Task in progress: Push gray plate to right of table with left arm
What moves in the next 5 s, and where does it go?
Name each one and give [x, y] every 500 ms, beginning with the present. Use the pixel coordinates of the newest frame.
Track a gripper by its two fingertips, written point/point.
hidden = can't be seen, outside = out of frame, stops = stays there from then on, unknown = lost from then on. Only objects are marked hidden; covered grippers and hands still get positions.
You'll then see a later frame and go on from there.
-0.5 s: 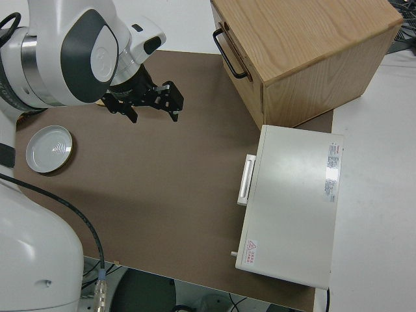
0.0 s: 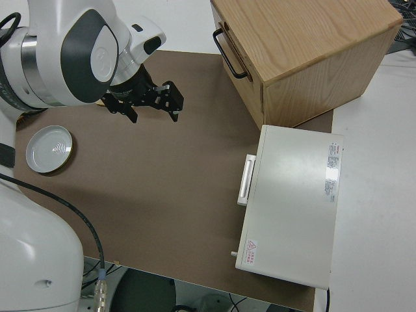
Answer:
gray plate: [49, 149] [49, 149] [49, 149] [49, 149] [49, 149] [49, 149] [50, 149] [52, 149] [65, 152] [83, 157] [114, 165]
left gripper: outside outside outside outside outside [34, 142]/[32, 142] [35, 144]/[33, 145] [37, 149]/[35, 150] [48, 153]/[46, 155] [64, 158]/[62, 160] [93, 169]/[91, 170]

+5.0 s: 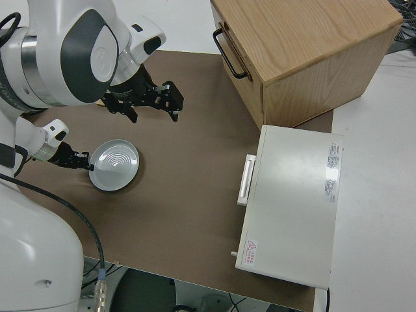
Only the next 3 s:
gray plate: [114, 165] [124, 167] [134, 168] [138, 169] stops
left gripper: [93, 169]/[91, 170] [104, 170]/[102, 172] [115, 171]/[113, 173] outside outside outside outside

